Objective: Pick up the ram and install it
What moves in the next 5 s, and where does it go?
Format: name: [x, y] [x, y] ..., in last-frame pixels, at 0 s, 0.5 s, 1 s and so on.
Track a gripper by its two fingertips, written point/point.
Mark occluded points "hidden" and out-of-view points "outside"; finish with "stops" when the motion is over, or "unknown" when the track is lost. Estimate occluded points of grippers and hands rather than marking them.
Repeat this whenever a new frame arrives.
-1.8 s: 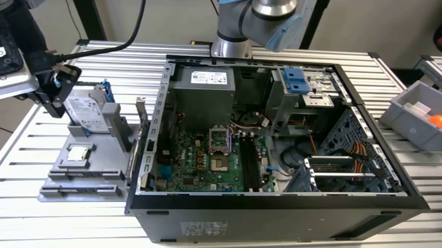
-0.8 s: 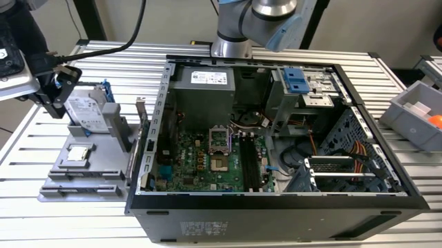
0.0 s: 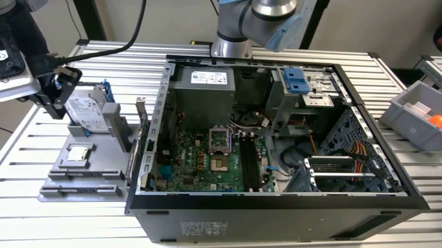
gripper: [60, 116]/[60, 116] [59, 117]/[59, 117] [59, 118]/[59, 118] [59, 119]/[59, 119] [58, 120]/[58, 120] [58, 121]/[58, 121] [57, 121]/[57, 121] [56, 122]/[56, 122] stops

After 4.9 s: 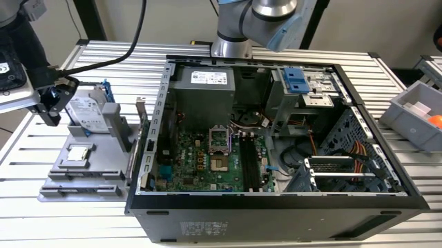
gripper: [54, 123]/[54, 123] [53, 123]/[53, 123] [52, 124]/[52, 124] [52, 124]/[52, 124] [51, 124]/[51, 124] [50, 125]/[50, 125] [49, 125]/[49, 125] [48, 126]/[48, 126] stops

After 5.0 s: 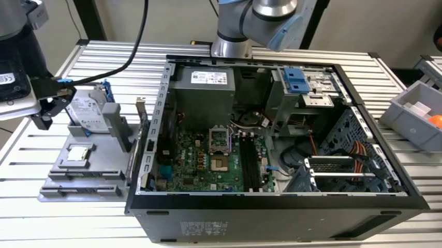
gripper: [45, 127]/[45, 127] [44, 127]/[44, 127] [43, 127]/[43, 127] [43, 127]/[43, 127] [43, 128]/[43, 128] [43, 129]/[43, 129] [49, 129]/[49, 129] [60, 130]/[60, 130] [69, 130]/[69, 130] [69, 130]/[69, 130] [64, 132]/[64, 132]

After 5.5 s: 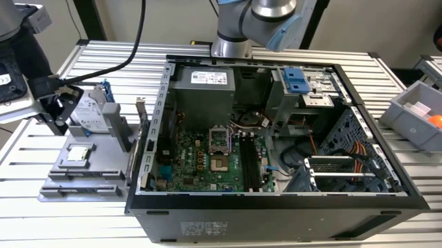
gripper: [62, 132]/[62, 132] [61, 133]/[61, 133] [60, 134]/[60, 134] [60, 135]/[60, 135] [60, 135]/[60, 135] [60, 136]/[60, 136] [60, 136]/[60, 136] [59, 138]/[59, 138] [58, 141]/[58, 141] [56, 146]/[56, 146] [53, 151]/[53, 151]

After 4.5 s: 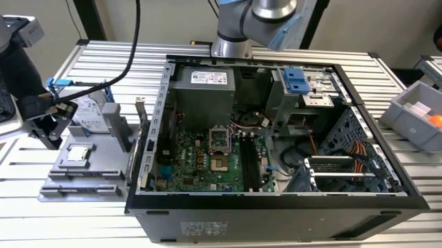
gripper: [56, 146]/[56, 146] [53, 151]/[53, 151] [52, 154]/[52, 154] stops

